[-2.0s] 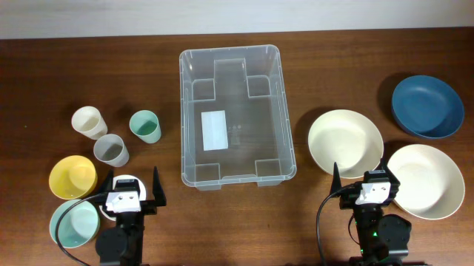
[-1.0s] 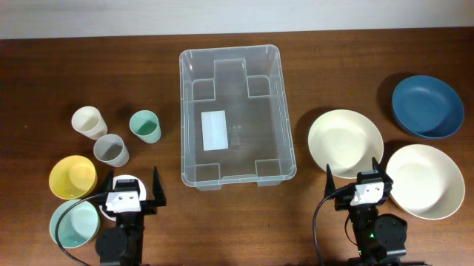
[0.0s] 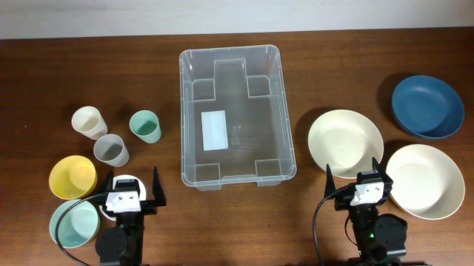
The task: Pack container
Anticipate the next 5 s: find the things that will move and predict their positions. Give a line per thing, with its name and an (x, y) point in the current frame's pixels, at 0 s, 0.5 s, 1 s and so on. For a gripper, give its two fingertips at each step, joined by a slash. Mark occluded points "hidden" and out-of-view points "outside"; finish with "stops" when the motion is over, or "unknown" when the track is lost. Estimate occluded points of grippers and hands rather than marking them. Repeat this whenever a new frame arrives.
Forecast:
large cream bowl: (345, 143) (345, 143) (345, 143) (345, 143) (345, 143) (345, 143) (345, 143) (345, 143) (338, 143) (327, 124) (342, 78)
robot's left gripper: (113, 170)/(155, 168) (113, 170)/(155, 168) (112, 169)/(153, 166) (90, 137)/(137, 131) (96, 124)/(141, 119) (96, 124)/(141, 118) (98, 123)/(142, 118) stops
robot's right gripper: (329, 165)/(369, 160) (329, 165)/(369, 160) (329, 168)/(365, 167) (348, 143)/(392, 148) (331, 141)/(372, 145) (373, 125)/(407, 137) (358, 133)/(388, 143) (357, 138)/(377, 145) (363, 141)/(366, 142) (355, 134)/(355, 134) (371, 92)/(371, 92)

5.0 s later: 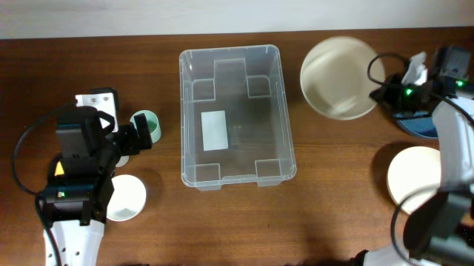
large cream bowl: (342, 78) (267, 64) (237, 82) (227, 98) (229, 107) stops
large blue bowl: (427, 106) (427, 106) (427, 106) (427, 106) (427, 106) (427, 106) (427, 106) (427, 106) (427, 106) (433, 109) (438, 116)
robot's right gripper: (371, 92)/(371, 92) (298, 76)/(298, 76) (258, 92)/(258, 92) (257, 99)/(260, 101) (249, 97)/(259, 100) (285, 62)/(326, 62) (381, 80)/(420, 92) (384, 103)/(419, 111) (392, 108)/(424, 115) (396, 112)/(413, 116) (403, 111)/(405, 112)

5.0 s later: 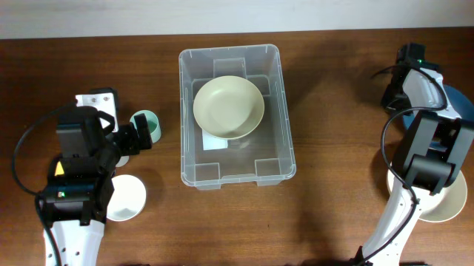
large blue bowl: (438, 116) (428, 95) (385, 57) (266, 48) (238, 81) (231, 102) stops
large cream bowl: (427, 184) (425, 191) (424, 195) (424, 195) (424, 195) (424, 195) (424, 195) (424, 195) (424, 195) (424, 195) (413, 202)
robot's right gripper: (403, 111)/(405, 112) (401, 109)/(401, 109) (349, 43)/(349, 43) (234, 84)/(234, 84) (223, 112)/(223, 112) (221, 125)/(225, 111) (251, 93)/(266, 81) (378, 98)/(413, 122) (386, 149)/(412, 177) (378, 163)/(398, 186) (388, 175)/(388, 176)

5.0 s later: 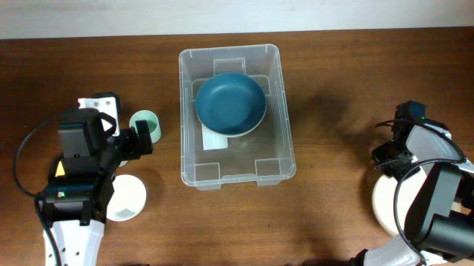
large cream bowl: (413, 202) (405, 178) (346, 72) (272, 69) (236, 89) (231, 101) stops
robot's left gripper: (101, 130)/(145, 124) (101, 130)/(145, 124) (101, 130)/(145, 124) (101, 130)/(145, 125) (101, 130)/(145, 125) (101, 130)/(145, 125) (103, 126)/(144, 122) (125, 91)/(158, 89) (149, 113)/(177, 111) (144, 123)/(174, 122) (153, 127)/(167, 126)
robot's right gripper: (388, 175)/(388, 176) (387, 164)/(387, 164) (328, 64)/(328, 64) (230, 105)/(230, 105) (224, 116)/(226, 110) (222, 128)/(237, 96) (339, 84)/(379, 92) (377, 105)/(415, 125) stops

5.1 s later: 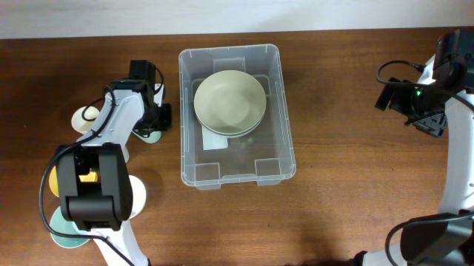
green cup: (145, 126) (144, 107) hidden (263, 143) (262, 155) (263, 161) (267, 160) stops
gray cup: (111, 151) (111, 151) (111, 151) (111, 151) (111, 151) (111, 151) (111, 151) (111, 151) (111, 151) (111, 151) (119, 136)
robot's left gripper: (157, 127)/(164, 126) (159, 105)/(159, 105) (234, 101)/(234, 101) (276, 153)/(277, 153) (275, 158)/(276, 158) (272, 157)/(281, 157) (270, 156)/(285, 156) (225, 106)/(251, 105) (94, 140)/(120, 123) (115, 154)/(132, 143) (127, 143)/(127, 143)

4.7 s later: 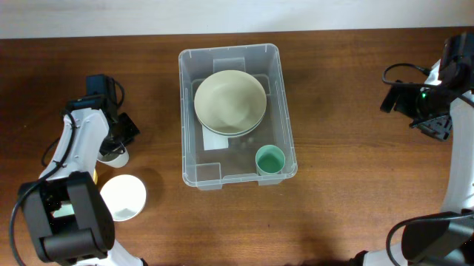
gray cup: (111, 151) (125, 126) (174, 136) (225, 148) (267, 157) stops
cream cup: hidden hidden hidden hidden (90, 123) (90, 123) (90, 123) (92, 127) (107, 123) hidden (267, 151)
robot's left gripper: (122, 146)/(126, 144) (137, 119)/(137, 119) (234, 112)/(234, 112) (275, 153)/(275, 153) (261, 153)/(294, 160) (141, 100)/(182, 87) (82, 121)/(114, 103) (105, 122)/(108, 121) (121, 116)/(121, 116) (229, 96)/(229, 96) (282, 154)/(282, 154)

